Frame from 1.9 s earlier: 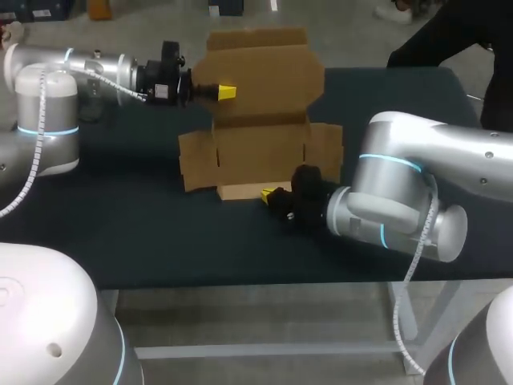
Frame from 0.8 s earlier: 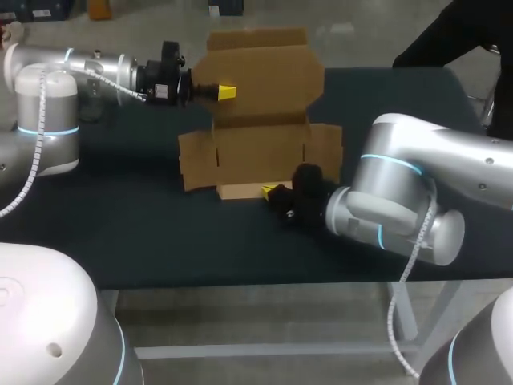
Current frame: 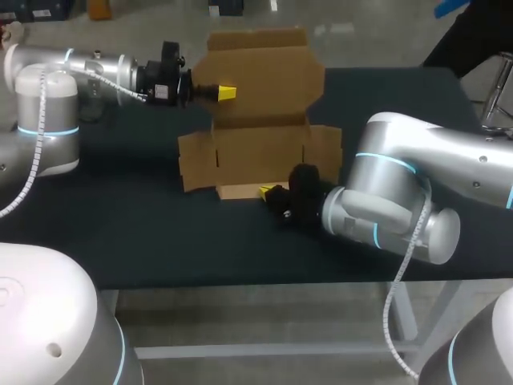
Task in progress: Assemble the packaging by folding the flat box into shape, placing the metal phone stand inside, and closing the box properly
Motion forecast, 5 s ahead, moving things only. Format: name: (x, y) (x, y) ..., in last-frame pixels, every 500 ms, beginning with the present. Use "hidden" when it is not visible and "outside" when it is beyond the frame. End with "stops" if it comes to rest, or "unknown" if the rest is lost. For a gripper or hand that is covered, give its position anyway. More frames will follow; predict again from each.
brown cardboard box: (260, 118) (261, 121) (263, 127) (263, 131) stops
robot's left gripper: (229, 91) (230, 101) (232, 114) (233, 125) stops

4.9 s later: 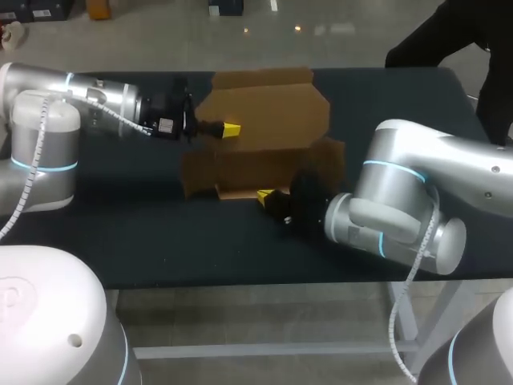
robot's right gripper: (265, 196) (276, 207) (305, 215) (338, 220) (372, 210) (376, 192) (358, 174) (339, 166) (332, 168) (330, 172) (321, 179)

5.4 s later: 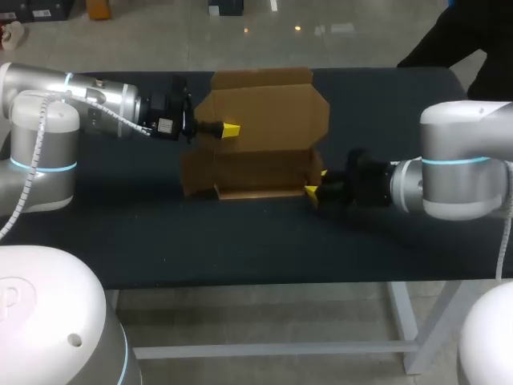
robot's right gripper: (315, 183) (309, 187) (316, 195) (326, 197) (338, 192) (353, 186) (358, 185) (354, 185) (350, 182) (336, 176) (321, 180)

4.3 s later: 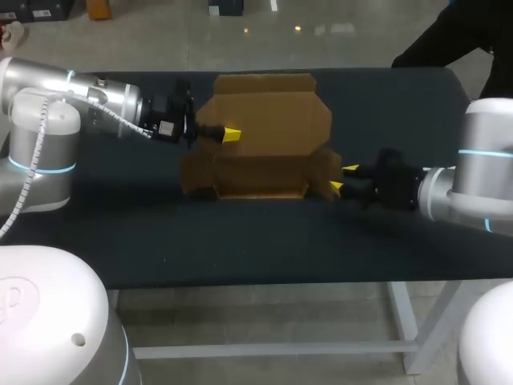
robot's right gripper: (343, 178) (325, 177) (317, 185) (311, 189) (314, 195) (322, 201) (340, 198) (343, 184) (327, 179) (322, 177) (313, 172)

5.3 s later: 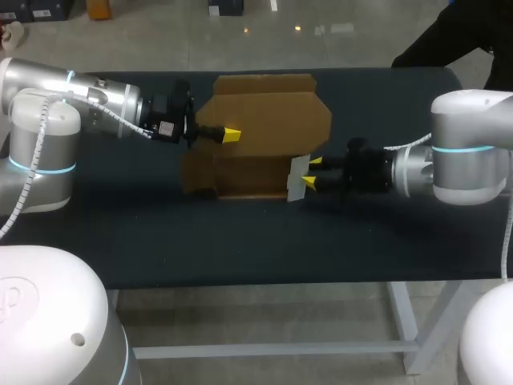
robot's left gripper: (233, 134) (232, 134) (232, 134) (231, 134) (232, 134) (231, 133) (231, 133) (230, 133) (230, 133) (230, 133) (227, 123)
robot's right gripper: (311, 172) (309, 174) (307, 173) (306, 171) (305, 169) (303, 165) (303, 162) (300, 160) stops

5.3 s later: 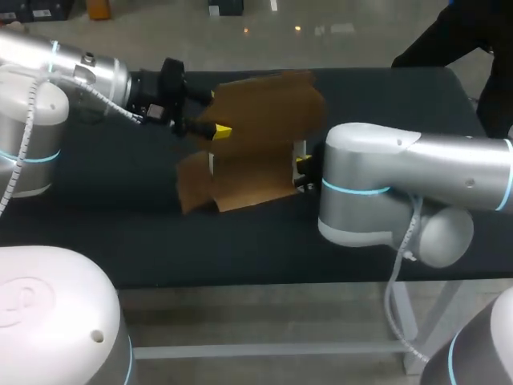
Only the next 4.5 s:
brown cardboard box: (253, 140) (267, 139) (281, 150) (294, 161) (301, 150) (295, 142) (286, 139) (278, 141) (269, 146) (269, 149)
robot's left gripper: (221, 117) (202, 113) (187, 114) (180, 116) (174, 115) (175, 114) (172, 124) (172, 126) (171, 133) (170, 135)
robot's right gripper: (304, 161) (316, 160) (325, 165) (327, 167) (327, 166) (325, 169) (332, 174) (330, 178) (325, 183) (327, 187)

